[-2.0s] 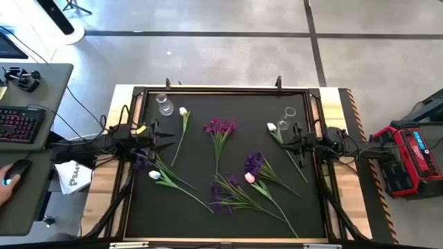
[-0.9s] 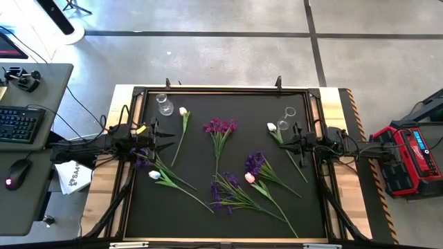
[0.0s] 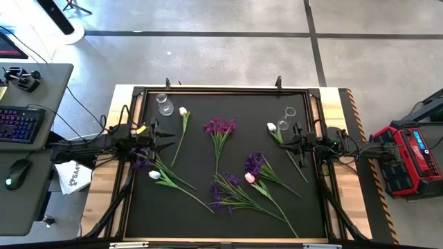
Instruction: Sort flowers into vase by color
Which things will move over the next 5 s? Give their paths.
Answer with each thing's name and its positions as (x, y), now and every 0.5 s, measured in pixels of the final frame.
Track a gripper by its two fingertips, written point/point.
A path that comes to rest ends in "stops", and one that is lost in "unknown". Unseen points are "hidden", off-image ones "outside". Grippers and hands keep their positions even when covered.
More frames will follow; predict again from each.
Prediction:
white tulip: (286, 149) (286, 149) (286, 149) (286, 149) (286, 149) (286, 149) (285, 149) (281, 148) (270, 128) (278, 107) (292, 96)
right gripper: (280, 147)/(280, 145) (280, 147)/(280, 145) (280, 147)/(280, 145) (281, 144)/(281, 142) (283, 140)/(286, 136) (276, 147)/(280, 136) (276, 147)/(282, 140) (275, 143)/(278, 140) (269, 128)/(271, 126) (276, 105)/(278, 103) (290, 95)/(293, 93)

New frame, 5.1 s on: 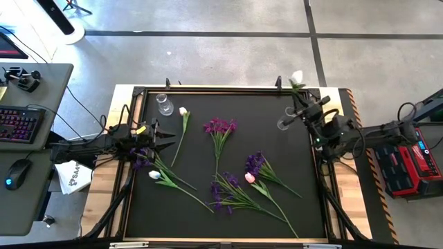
white tulip: (295, 94) (298, 95) (297, 98) (296, 106) (296, 110) (296, 113) stops
left gripper: (175, 135)/(175, 143) (175, 135)/(175, 143) (175, 135)/(175, 143) (175, 135)/(175, 143) (175, 135)/(175, 143) (175, 135)/(175, 143) (175, 135)/(175, 143) (175, 134)/(175, 143) (173, 128)/(174, 136) (179, 126)/(181, 133) (192, 129)/(193, 134)
right gripper: (293, 93)/(296, 92) (296, 95)/(299, 94) (294, 97)/(298, 95) (292, 101)/(301, 96) (288, 98)/(304, 93) (286, 95)/(300, 88) (284, 91)/(296, 84) (263, 108)/(273, 94) (242, 136)/(248, 120) (237, 148)/(240, 133) (240, 151)/(242, 136)

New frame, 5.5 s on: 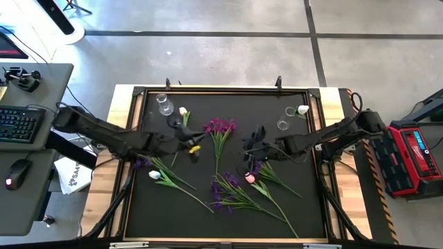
magenta flower bunch: (219, 142) (219, 142) (219, 142) (218, 143) (218, 144) (216, 143) (214, 142) (212, 140) (208, 132) (204, 124) (172, 93)
left gripper: (205, 131)/(206, 136) (213, 142)/(219, 147) (215, 147)/(223, 150) (215, 149)/(218, 150) (208, 149)/(210, 150) (206, 148)/(208, 149) (204, 146)/(206, 148) (202, 145)/(204, 147) (198, 137)/(200, 139) (193, 129)/(195, 131) (169, 102)/(172, 104)
right gripper: (243, 154)/(244, 140) (247, 161)/(249, 146) (248, 165)/(253, 150) stops

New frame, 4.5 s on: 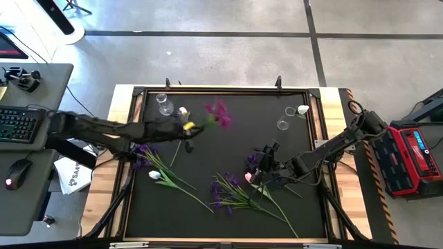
magenta flower bunch: (204, 124) (172, 93) (152, 73) (152, 69) (151, 65) (147, 68) (148, 75) (153, 82) (158, 82) stops
left gripper: (193, 129)/(195, 131) (169, 102)/(172, 104) (155, 84)/(157, 85) (154, 79)/(157, 80) (152, 75)/(155, 76) (150, 77)/(153, 79) (151, 83)/(155, 84) (149, 85)/(159, 88) (148, 87)/(161, 95) (147, 93)/(161, 103) (147, 99)/(161, 111)

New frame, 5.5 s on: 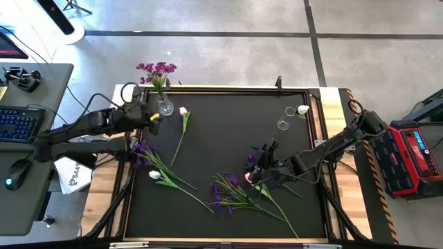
pink tulip: (271, 200) (271, 200) (271, 200) (271, 200) (271, 200) (270, 200) (269, 199) (268, 198) (272, 195) (282, 187) (287, 154)
left gripper: (147, 105)/(161, 119) (171, 120)/(176, 131) (174, 121)/(180, 133) (178, 123)/(184, 134) (180, 125)/(187, 136) (182, 127)/(188, 138) (182, 127)/(188, 139) (183, 128)/(188, 139) (183, 129)/(188, 140) (183, 129)/(188, 140) (183, 124)/(189, 136)
right gripper: (247, 163)/(251, 147) (245, 168)/(248, 153) (251, 178)/(258, 165) (257, 188)/(267, 177) (261, 194)/(272, 185) (263, 198)/(272, 191) (264, 198)/(271, 192) (265, 197)/(269, 194) (269, 193)/(272, 191) (278, 183)/(281, 181) (279, 145)/(282, 143)

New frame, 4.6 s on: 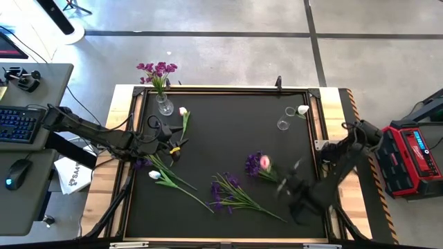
pink tulip: (284, 185) (289, 148) (291, 145) (276, 156) (258, 168) (276, 127) (302, 73) (303, 77) (299, 82) (296, 87) (293, 93)
left gripper: (183, 129)/(188, 140) (183, 123)/(190, 135) (184, 112)/(191, 125) (185, 109)/(192, 120) (187, 107)/(194, 117) (190, 109)/(196, 119) (194, 112)/(199, 123) stops
right gripper: (280, 181)/(282, 179) (280, 138)/(283, 136) (280, 134)/(283, 132) (267, 146)/(270, 144) (251, 160)/(253, 158) (272, 123)/(273, 120) (301, 72)/(304, 71) (300, 80)/(303, 78) (297, 84)/(300, 82) (295, 87)/(301, 83) (294, 90)/(304, 83)

